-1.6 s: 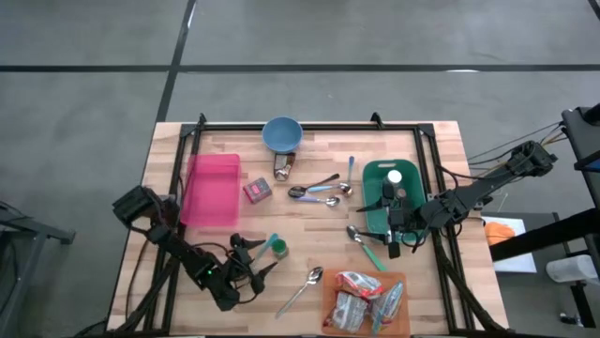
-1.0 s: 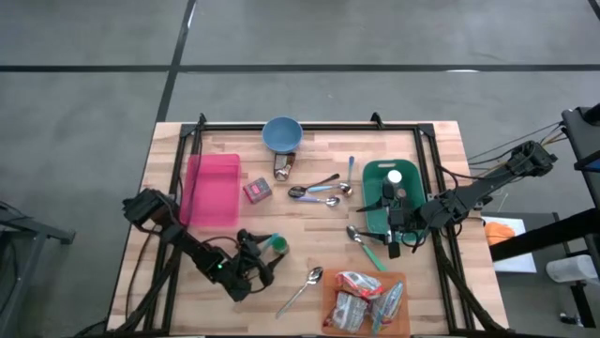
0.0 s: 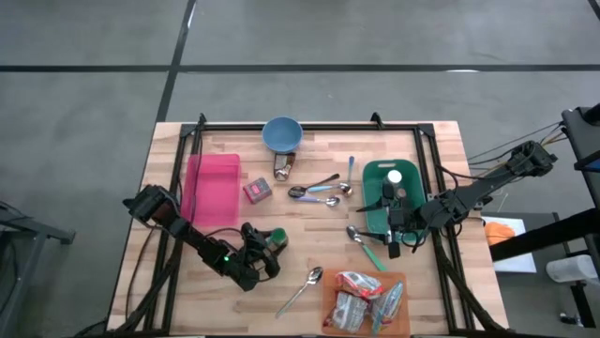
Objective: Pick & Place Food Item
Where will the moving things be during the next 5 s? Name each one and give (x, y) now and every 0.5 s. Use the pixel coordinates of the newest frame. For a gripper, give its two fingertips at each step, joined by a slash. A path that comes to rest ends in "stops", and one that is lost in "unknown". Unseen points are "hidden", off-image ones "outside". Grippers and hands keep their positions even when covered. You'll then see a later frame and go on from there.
green-capped spice jar: (278, 240) (284, 238) (289, 236) (304, 232) (326, 228) (338, 228) stops
robot's left gripper: (277, 232)/(286, 245) (279, 234)/(285, 244) (285, 234)/(291, 244) (303, 227)/(308, 237) (325, 226)/(329, 237) (339, 224)/(343, 235) (339, 225)/(343, 237) (338, 224)/(344, 241) (335, 221)/(342, 239) (303, 208)/(307, 228) (265, 204)/(264, 226)

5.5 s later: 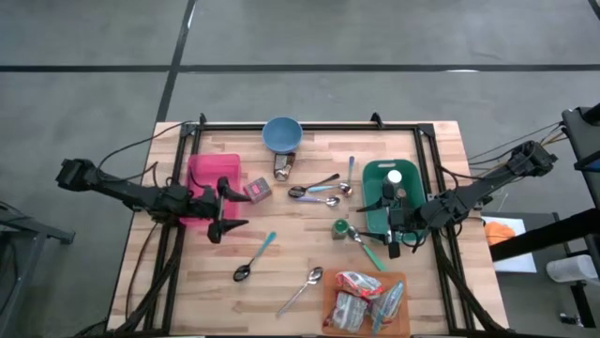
robot's right gripper: (358, 233)/(356, 213) (358, 233)/(356, 213) (358, 233)/(356, 213) (358, 233)/(356, 213) (358, 233)/(356, 213) (358, 233)/(356, 212) (357, 227)/(357, 207) (356, 222)/(359, 197) (353, 223)/(357, 199) (344, 223)/(349, 201) (339, 232)/(348, 213)

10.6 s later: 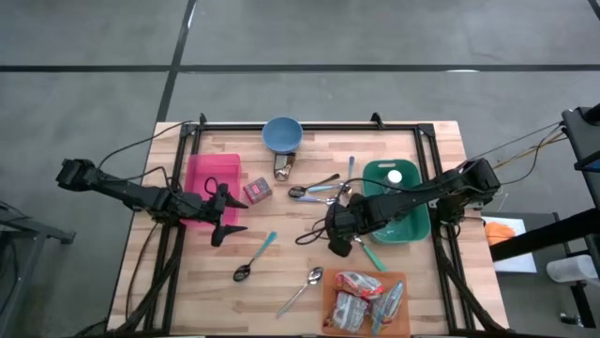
robot's right gripper: (337, 233)/(343, 221) (337, 232)/(341, 222) (337, 232)/(341, 222) (337, 232)/(341, 222) (336, 232)/(341, 222) (336, 230)/(340, 219) (338, 226)/(343, 215) (362, 212)/(369, 203) (379, 200)/(388, 191) (376, 195)/(384, 187) (373, 194)/(382, 188)

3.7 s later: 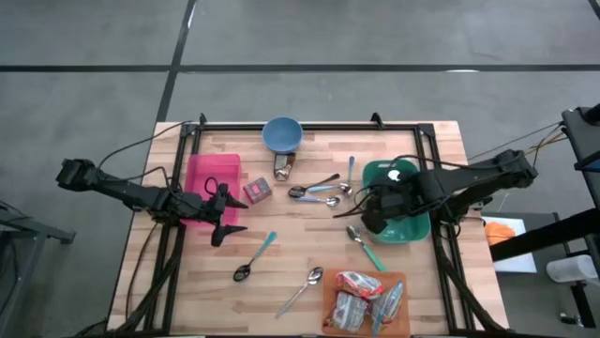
robot's right gripper: (373, 205)/(381, 196) (377, 198)/(386, 190) (378, 194)/(386, 187) (372, 195)/(380, 188) (373, 197)/(381, 191) (372, 197)/(380, 190) (370, 198)/(383, 189) (367, 196)/(381, 185) (360, 197)/(372, 182) (342, 201)/(349, 183) (324, 198)/(327, 175)

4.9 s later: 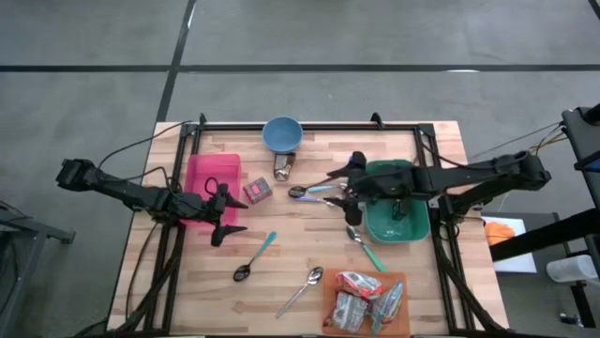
robot's left gripper: (248, 208)/(247, 228) (248, 208)/(246, 228) (247, 208)/(246, 229) (247, 208)/(246, 229) (247, 208)/(246, 229) (246, 206)/(246, 226) (247, 204)/(249, 219) (249, 195)/(256, 211) (258, 183)/(270, 199) (250, 180)/(265, 192) (250, 177)/(266, 192)
robot's right gripper: (324, 198)/(327, 176) (338, 195)/(340, 172) stops

